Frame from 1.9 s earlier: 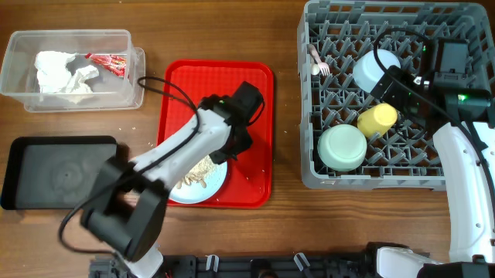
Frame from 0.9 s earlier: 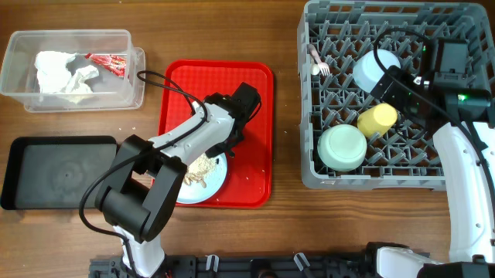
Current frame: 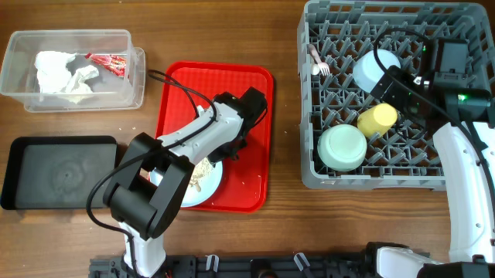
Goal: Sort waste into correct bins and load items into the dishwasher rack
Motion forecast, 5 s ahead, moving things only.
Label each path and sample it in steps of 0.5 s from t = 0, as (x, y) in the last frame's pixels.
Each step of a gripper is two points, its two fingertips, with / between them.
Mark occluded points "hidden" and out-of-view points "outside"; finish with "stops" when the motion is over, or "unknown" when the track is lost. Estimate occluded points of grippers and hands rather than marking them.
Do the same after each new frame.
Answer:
light blue plate: (186, 173) (183, 171) (152, 162) (121, 154) (94, 143) (76, 141) (65, 143) (57, 136) (69, 132) (81, 127) (126, 134)
rice and food scraps: (188, 172) (176, 172) (144, 165) (112, 158) (89, 155) (80, 162) (74, 172) stops
robot's left gripper: (215, 153)/(215, 153) (211, 148)/(211, 148) (198, 139)/(198, 139) (146, 129)/(146, 129) (101, 119)/(101, 119) (88, 107)/(88, 107) (55, 109)/(55, 109) (18, 116)/(18, 116) (3, 120)/(3, 120) (20, 113)/(20, 113) (198, 104)/(198, 104)

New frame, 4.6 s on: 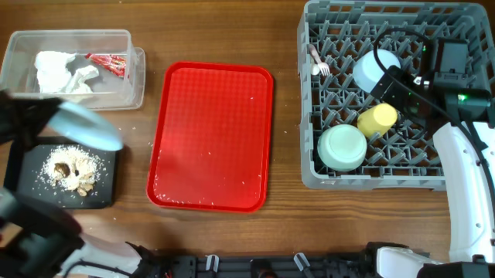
light blue plate: (84, 126) (136, 136) (189, 146) (210, 151) (210, 151) (210, 146) (268, 105) (364, 40) hidden (351, 49) (351, 49)
robot's left gripper: (54, 102)/(54, 102) (221, 108)/(221, 108) (233, 132)/(251, 127) (110, 119)/(141, 85) (60, 144)/(84, 104) stops
robot's right gripper: (382, 86)/(418, 109) (382, 86)/(419, 109) (382, 86)/(419, 109) (310, 68)/(336, 86) (233, 138)/(254, 141) (239, 150)/(243, 151) (354, 56)/(354, 57) (393, 56)/(393, 56) (335, 45)/(381, 58) (341, 150)/(380, 163) (318, 139)/(356, 137)

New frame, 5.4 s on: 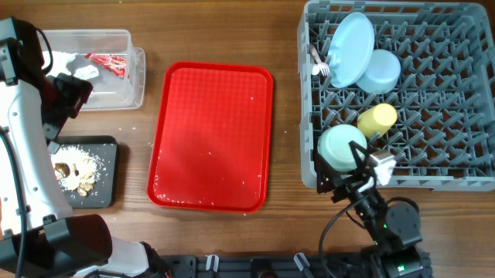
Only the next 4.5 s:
robot's left gripper: (60, 144)/(84, 104) (60, 144)/(84, 104) (60, 144)/(84, 104) (60, 144)/(84, 104) (85, 135)/(112, 99) (117, 169)/(153, 149) (129, 144)/(165, 140) (125, 150)/(160, 143) stops
robot's right gripper: (317, 154)/(350, 142) (346, 145)/(386, 138) (366, 140)/(409, 142) stops

